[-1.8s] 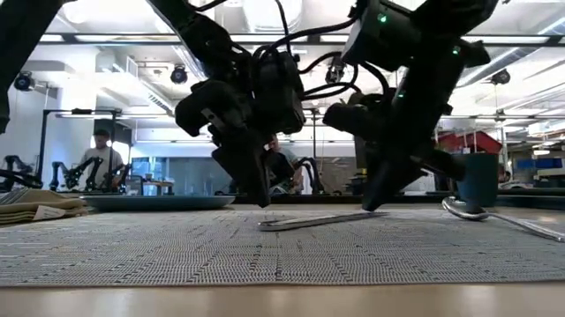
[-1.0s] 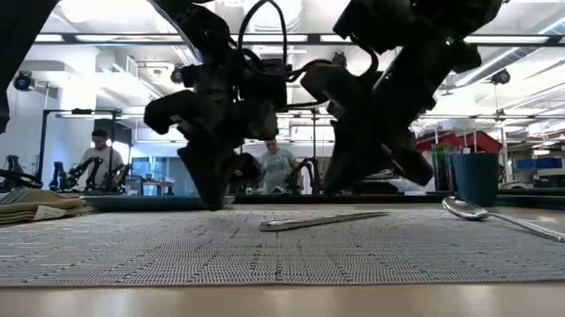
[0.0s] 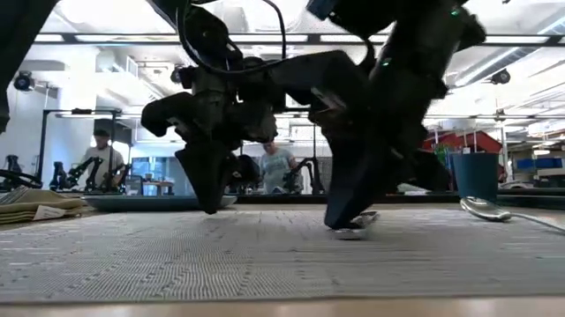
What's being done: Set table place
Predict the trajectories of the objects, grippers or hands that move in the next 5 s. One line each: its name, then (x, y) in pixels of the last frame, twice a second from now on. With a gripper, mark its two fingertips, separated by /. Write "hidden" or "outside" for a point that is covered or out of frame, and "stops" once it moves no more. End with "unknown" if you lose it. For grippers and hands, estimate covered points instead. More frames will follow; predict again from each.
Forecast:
silver table knife: (357, 226) (371, 229) (371, 229) (371, 229) (372, 230) (373, 231) (384, 231) (387, 231) (387, 231) (418, 236) (458, 242)
silver spoon: (507, 215) (510, 214) (510, 214) (510, 214) (512, 214) (514, 214) (520, 214) stops
grey woven placemat: (288, 255) (287, 263) stops
right gripper: (326, 225)/(333, 228) (349, 189)/(355, 193) (319, 173)/(325, 177) (330, 196)/(336, 200) (344, 208)/(351, 211) (357, 219)/(365, 222) (383, 223)/(391, 226) (356, 196)/(363, 200) (329, 211)/(340, 218) (341, 215)/(353, 222) (362, 213)/(374, 219)

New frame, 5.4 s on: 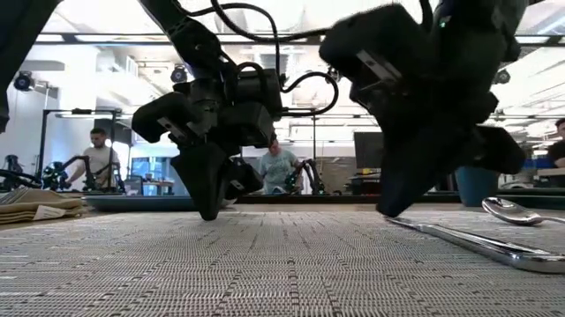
silver table knife: (489, 247) (503, 247) (503, 247) (520, 242) (524, 239) (520, 237) (521, 235) stops
silver spoon: (521, 214) (521, 214) (521, 214) (521, 214) (521, 214) (521, 214) (525, 214) (527, 214) (527, 214) (532, 213) (533, 213)
left gripper: (207, 220)/(214, 218) (207, 220)/(214, 218) (207, 220)/(214, 218) (207, 220)/(214, 218) (207, 220)/(214, 218) (207, 220)/(214, 218) (213, 220)/(219, 218) (216, 220)/(222, 218) (216, 219)/(222, 218) (227, 218)/(232, 216) (234, 203)/(239, 201)
right gripper: (378, 211)/(391, 217) (426, 231)/(437, 234) (414, 211)/(428, 217) (480, 226)/(496, 230) (505, 218)/(521, 222) (503, 196)/(516, 199) (470, 187)/(482, 191) (488, 207)/(502, 211) (513, 208)/(526, 211) (480, 196)/(490, 198) (476, 195)/(484, 196)

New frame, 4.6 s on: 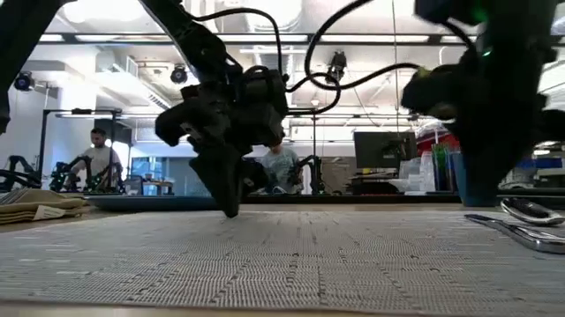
silver table knife: (524, 234) (524, 234) (524, 236) (517, 238) (510, 237) (505, 236) stops
silver spoon: (533, 213) (533, 213) (532, 213) (524, 215) (521, 215) (517, 216) (517, 216) (515, 216) (506, 217) stops
left gripper: (230, 217)/(235, 216) (235, 200)/(240, 197) (233, 201)/(239, 198) (233, 202)/(239, 200) (229, 205)/(235, 203) stops
right gripper: (471, 194)/(481, 195) (478, 195)/(485, 196) (476, 217)/(483, 219) (466, 212)/(474, 214) (454, 199)/(462, 201) (451, 189)/(459, 192) (486, 194)/(495, 197) (489, 209)/(497, 212) (475, 205)/(484, 208) (441, 207)/(452, 212) (457, 208)/(469, 213)

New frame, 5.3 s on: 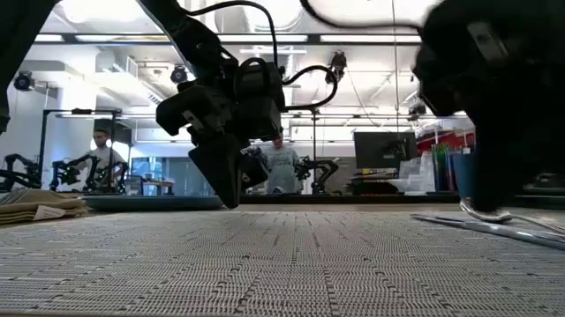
left gripper: (230, 209)/(237, 207) (233, 208)/(239, 206) (233, 208)/(239, 206) (233, 208)/(239, 206) (232, 202)/(238, 200) (227, 172)/(232, 170) (210, 158)/(217, 156) (176, 166)/(188, 166) (142, 175)/(160, 176) (123, 186)/(143, 189) (126, 197)/(142, 197)
right gripper: (474, 208)/(487, 212) (475, 199)/(484, 203) (470, 211)/(479, 214) (484, 217)/(493, 219) (475, 209)/(485, 211) (433, 168)/(440, 171) (393, 134)/(399, 140) (357, 112)/(363, 125) (321, 89)/(328, 109) (311, 88)/(320, 108) (316, 100)/(325, 116)

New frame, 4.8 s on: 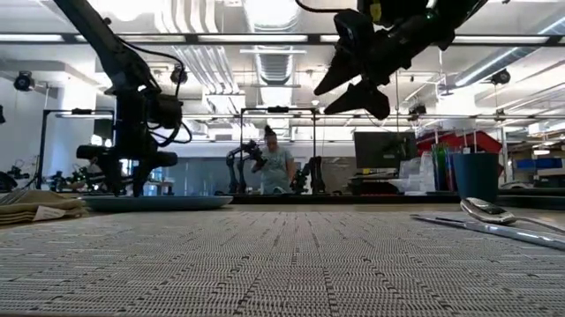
blue plate: (156, 203) (156, 203) (185, 203) (228, 203) (237, 203) (238, 203) (252, 203) (245, 184) (232, 160) (241, 186) (265, 212)
left gripper: (117, 196)/(136, 198) (141, 197)/(151, 195) (191, 200)/(198, 200) (221, 195)/(230, 194) (200, 183)/(214, 180) (176, 202)/(198, 195) (187, 204)/(196, 201) (182, 183)/(189, 179) (170, 157)/(179, 152) (180, 182)/(191, 177) (196, 197)/(210, 193)
right gripper: (314, 93)/(324, 112) (320, 109)/(327, 122) (322, 115)/(326, 119) (322, 115)/(327, 120) (321, 115)/(328, 123) (323, 117)/(333, 128) (325, 119)/(334, 129) (326, 121)/(336, 130) (328, 125)/(338, 133) (332, 128)/(342, 136) (336, 132)/(346, 140)

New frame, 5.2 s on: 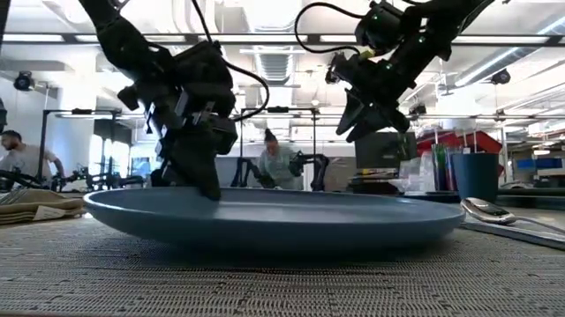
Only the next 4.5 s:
blue cup: (477, 179) (477, 179) (477, 179) (472, 178) (465, 178) (458, 177) (431, 166) (415, 174) (408, 177) (405, 177)
left gripper: (203, 203)/(217, 200) (200, 183)/(221, 187) (200, 172)/(222, 180) (200, 169)/(221, 178) (200, 170)/(221, 179) (200, 171)/(220, 180) (202, 171)/(222, 180) (200, 171)/(220, 181) (197, 173)/(217, 181) (196, 174)/(216, 182)
right gripper: (337, 134)/(348, 142) (382, 137)/(389, 142) (429, 143)/(434, 147) (441, 154)/(447, 156) (442, 167)/(448, 168) (443, 180)/(449, 179) (417, 165)/(424, 164) (403, 175)/(409, 173) (396, 175)/(403, 173) (390, 159)/(400, 156)

